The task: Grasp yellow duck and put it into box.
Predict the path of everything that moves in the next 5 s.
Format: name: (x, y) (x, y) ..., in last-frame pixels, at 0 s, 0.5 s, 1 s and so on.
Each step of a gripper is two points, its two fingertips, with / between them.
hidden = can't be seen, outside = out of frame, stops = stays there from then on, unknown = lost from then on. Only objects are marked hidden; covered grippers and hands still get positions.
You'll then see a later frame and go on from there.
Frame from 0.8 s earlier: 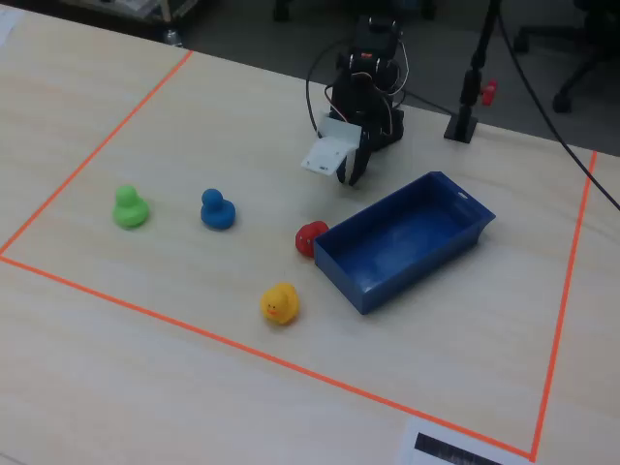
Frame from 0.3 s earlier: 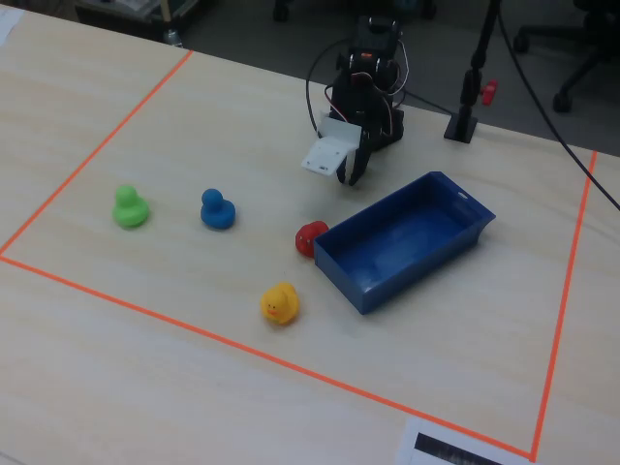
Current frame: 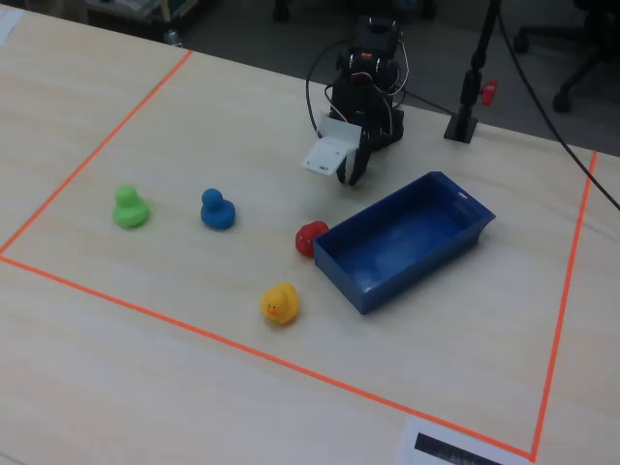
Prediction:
yellow rubber duck: (280, 304) (280, 304) (280, 304) (280, 304) (280, 304) (280, 304) (275, 297) (263, 279) (252, 261) (303, 222) (379, 182)
gripper: (344, 185)/(347, 186) (344, 185)/(347, 186) (341, 184)/(343, 185) (341, 184)/(342, 184) (326, 170)/(349, 179) (274, 238)/(308, 254) (241, 288)/(271, 308) (256, 294)/(284, 315) (269, 296)/(274, 300) (291, 149)/(297, 151) (378, 188)/(383, 191)

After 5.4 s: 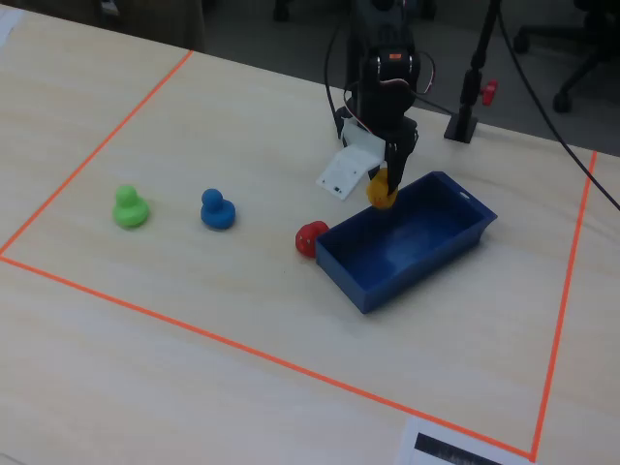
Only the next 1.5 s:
yellow rubber duck: (382, 189) (410, 190) (427, 210) (404, 239)
gripper: (382, 191)/(387, 194) (405, 193)/(410, 195) (421, 215)/(432, 218) (380, 182)/(400, 186)

